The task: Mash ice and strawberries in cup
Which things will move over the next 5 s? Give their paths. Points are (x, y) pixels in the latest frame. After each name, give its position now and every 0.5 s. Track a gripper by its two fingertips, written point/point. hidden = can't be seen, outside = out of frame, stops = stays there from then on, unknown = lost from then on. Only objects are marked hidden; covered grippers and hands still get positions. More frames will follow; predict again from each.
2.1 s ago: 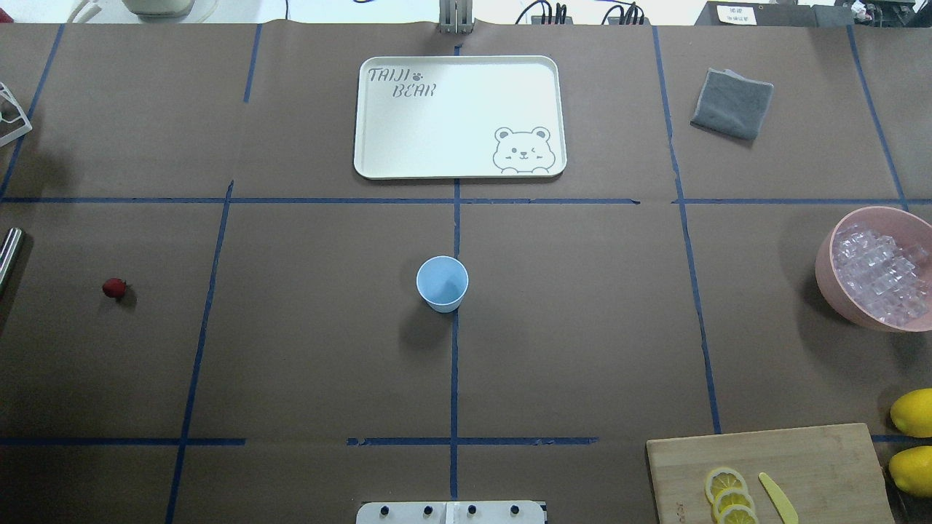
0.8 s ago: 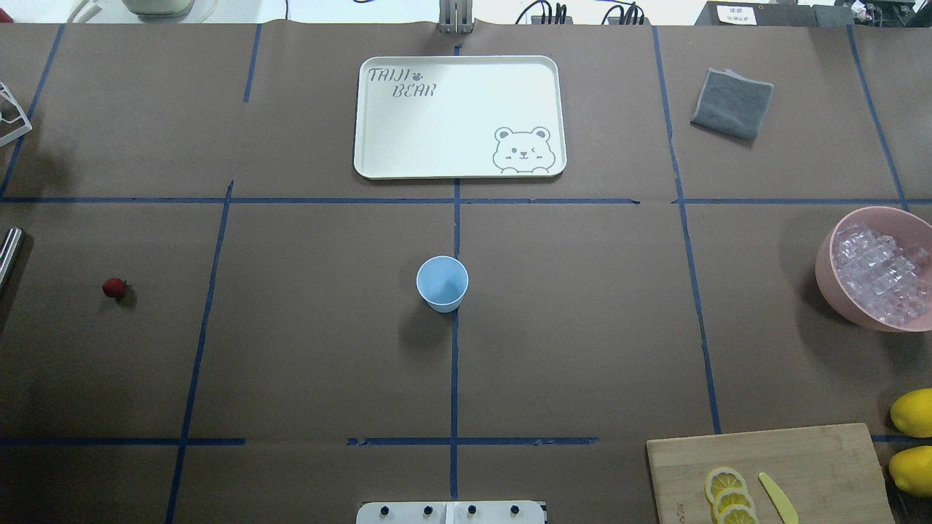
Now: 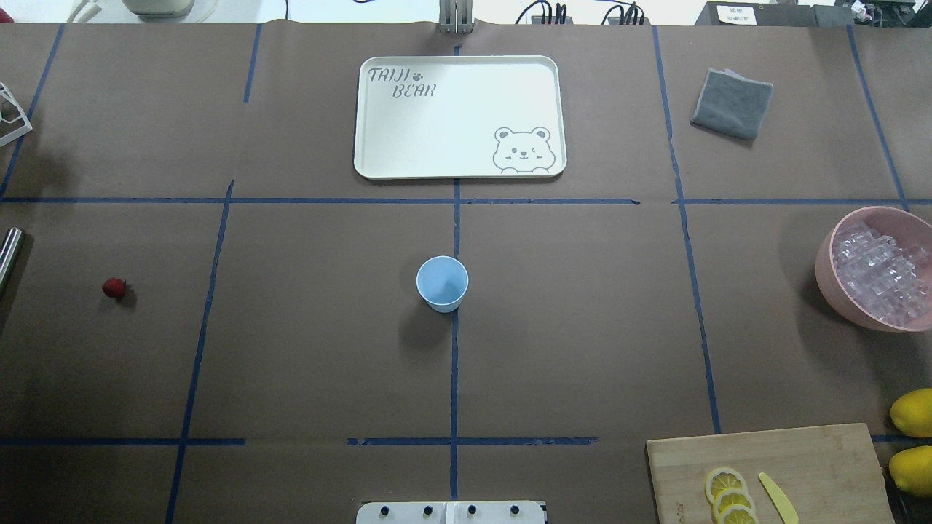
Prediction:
clear ice cube: (885, 274) (885, 274) (885, 274) (885, 274) (885, 274) (885, 274) (885, 274) (886, 274) (888, 274) (906, 266) hidden
robot's right gripper: outside (909, 242)/outside (895, 249)/(923, 238) (892, 260)/(918, 249) (893, 265)/(919, 253) (894, 268)/(919, 256) (889, 273)/(914, 262) (887, 275)/(910, 264) (889, 275)/(909, 266) (903, 268)/(913, 263) outside

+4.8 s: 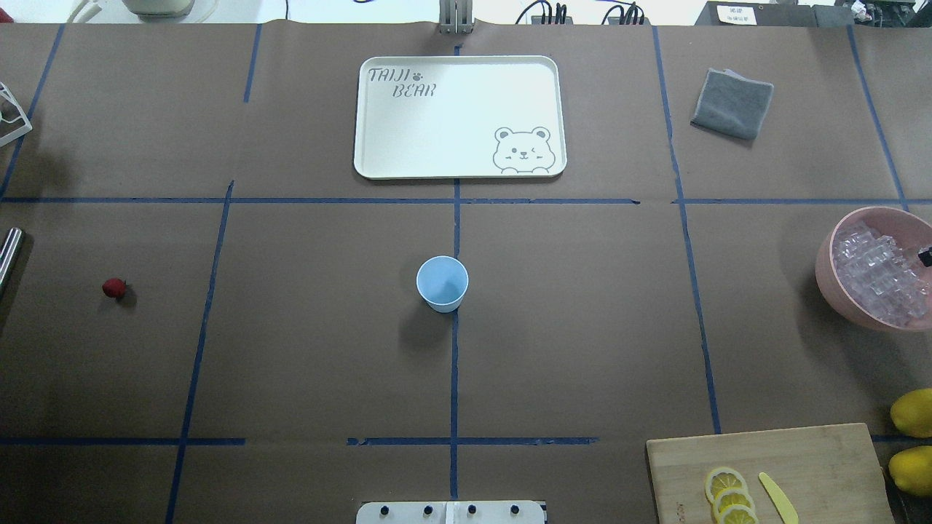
clear ice cube: (920, 259) hidden (838, 189) (636, 234) (484, 277) (452, 280) (441, 286) stops
robot's right gripper: (923, 260)/outside outside (829, 189)/(843, 186) (613, 240)/(629, 239) (475, 274)/(490, 274) (436, 273)/(450, 273) (435, 283)/(449, 282) (435, 285)/(450, 284) (423, 285)/(463, 283) (418, 268)/(475, 267) (536, 230)/(605, 228)

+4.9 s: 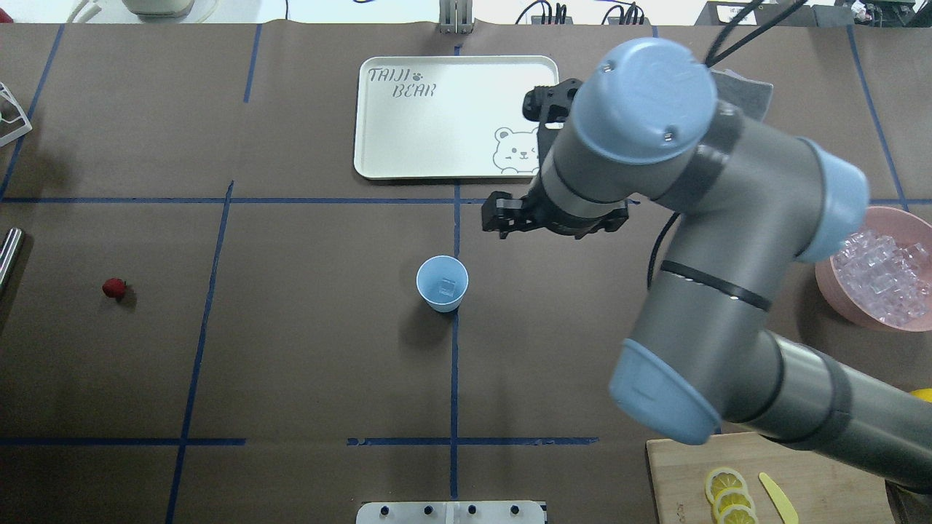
robot's right gripper: (510, 234)/(579, 233) (701, 240)/(770, 227) (850, 258)/(907, 235) (880, 277)/(928, 256) (880, 285)/(922, 270) (875, 280)/(909, 268) (873, 278)/(901, 268) (873, 281)/(901, 271) (870, 288)/(897, 279) stops

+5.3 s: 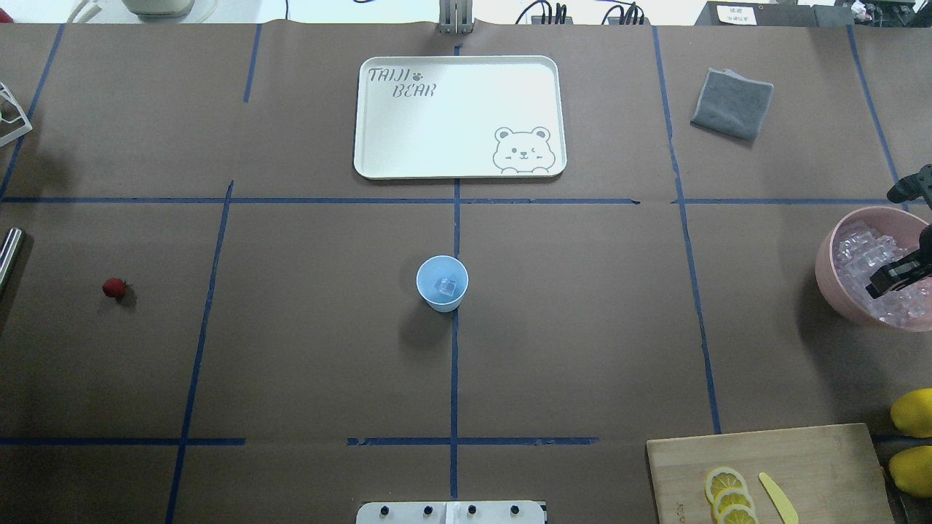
clear ice cube: (877, 294) (883, 292) (904, 289) (837, 229) (662, 211) (494, 253) (433, 274) (437, 280) (439, 285) stops
robot's right gripper: (869, 293)/(893, 284) (876, 289)/(889, 285) (904, 286)/(918, 281) (839, 220)/(854, 215) (647, 208)/(664, 205) (471, 253)/(488, 252) (425, 273)/(441, 273) (429, 280)/(445, 279) (430, 281)/(451, 280) (415, 274)/(466, 272) (484, 234)/(549, 235)

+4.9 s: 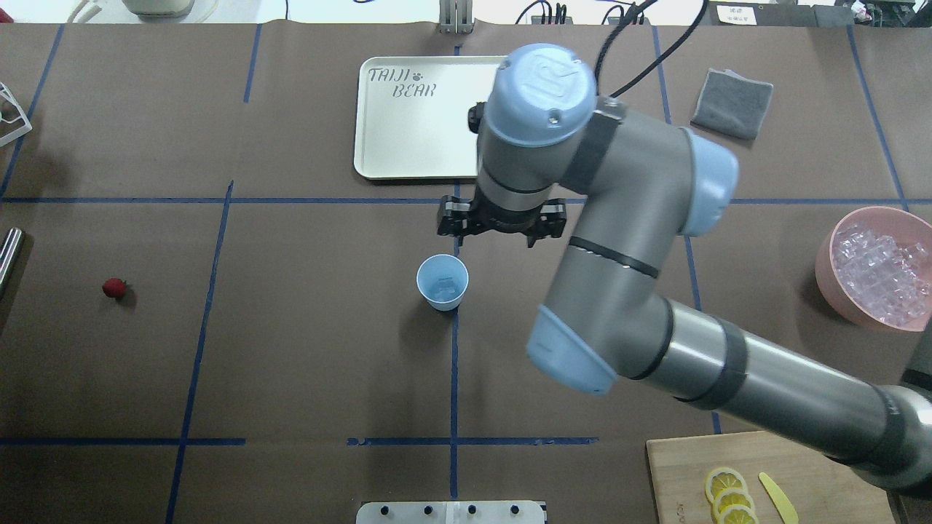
robot's right gripper: (463, 239)/(527, 240) (630, 222)/(696, 218) (767, 226)/(830, 214) (847, 241)/(902, 222) (881, 258)/outside (875, 264)/(925, 246) (867, 263)/(911, 247) (859, 257)/(897, 243) (859, 259)/(896, 246) stops

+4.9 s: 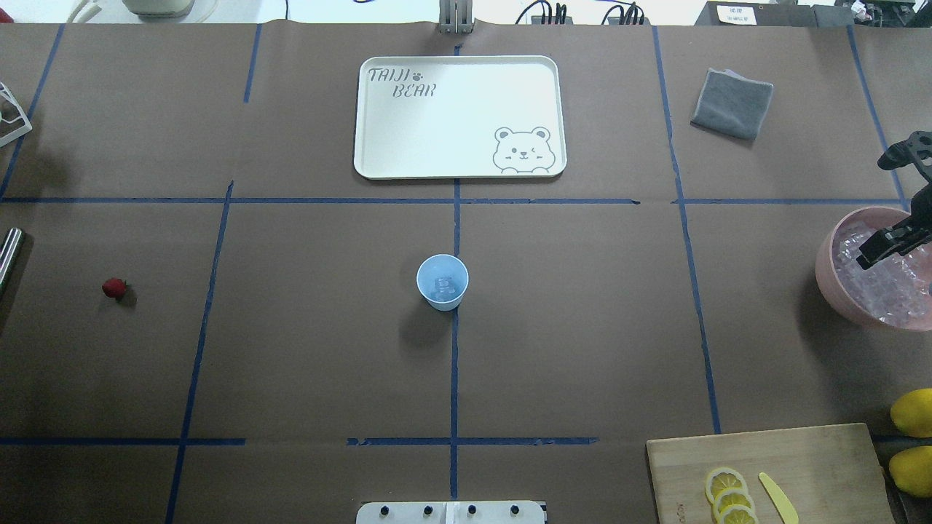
clear ice cube: (865, 266) (865, 266) (865, 266) (865, 266) (870, 266) (875, 265) (880, 264) (896, 257) (821, 238) (672, 239) (543, 278)
robot's right gripper: (862, 264)/(896, 251) (857, 269)/(890, 256) (858, 269)/(887, 258) (861, 266)/(884, 257) (866, 260)/(889, 251) (868, 260)/(892, 252) (878, 263)/(890, 258) (891, 262)/(902, 257) (870, 217)/(883, 213) (653, 240)/(668, 239) (481, 290)/(495, 290)

